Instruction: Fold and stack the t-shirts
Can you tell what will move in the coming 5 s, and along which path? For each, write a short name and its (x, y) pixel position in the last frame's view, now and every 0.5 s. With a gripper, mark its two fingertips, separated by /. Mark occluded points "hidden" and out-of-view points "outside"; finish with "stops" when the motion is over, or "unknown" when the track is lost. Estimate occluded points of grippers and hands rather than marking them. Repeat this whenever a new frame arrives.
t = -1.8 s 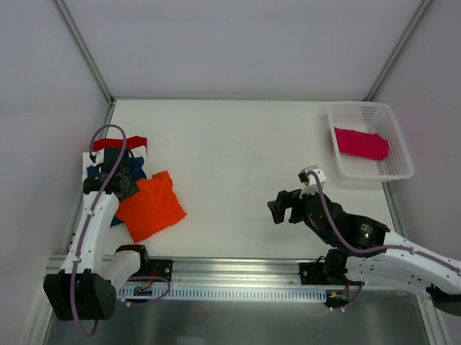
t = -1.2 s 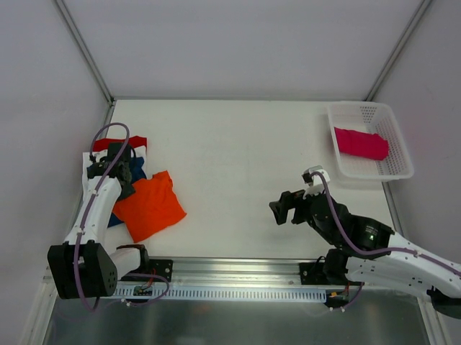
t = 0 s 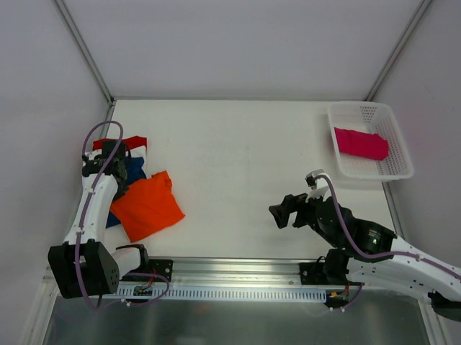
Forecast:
orange t-shirt: (148, 206) (148, 206) (148, 206) (148, 206) (148, 206) (148, 208) (188, 198) (228, 194) (245, 196) (248, 196) (254, 198)
robot's left gripper: (110, 201)/(111, 201) (100, 209)/(124, 193) (112, 199)/(136, 182) (119, 198)/(143, 182) (122, 197)/(146, 182) (122, 197)/(146, 182) (128, 197)/(151, 182) (160, 199)/(183, 192) (195, 197)/(216, 191) (223, 189)/(236, 184) (236, 191)/(247, 187)
robot's right gripper: (271, 207)/(294, 199) (271, 207)/(294, 199) (242, 210)/(265, 200) (177, 203)/(194, 196) (168, 208)/(182, 206) (163, 213)/(166, 213) (202, 209)/(203, 209) (247, 201)/(248, 201) (255, 200)/(276, 199) (270, 199)/(292, 199) (272, 199)/(295, 199)

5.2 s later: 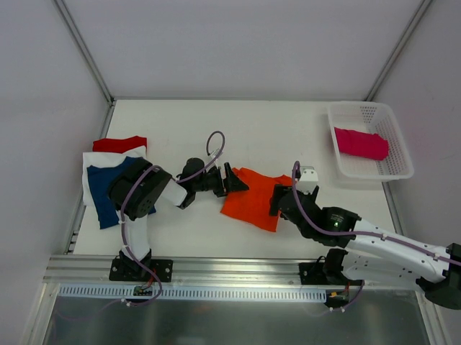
orange t-shirt: (256, 198) (259, 200) (265, 203) (245, 201) (219, 198) (193, 187) (170, 172) (147, 173) (131, 178) (122, 180) (115, 180)
blue t-shirt: (120, 191) (120, 191) (120, 191) (120, 191) (120, 191) (120, 191) (120, 191) (120, 191) (118, 193) (114, 195) (109, 196)
robot's left gripper: (239, 192)/(249, 188) (245, 192)/(254, 189) (252, 197)/(253, 197) (239, 184)/(240, 184) (200, 192)/(201, 192) (183, 195)/(184, 195) (162, 167)/(163, 167) (134, 165)/(135, 164) (110, 177)/(111, 176) (93, 181)/(93, 181) (86, 177)/(87, 177)

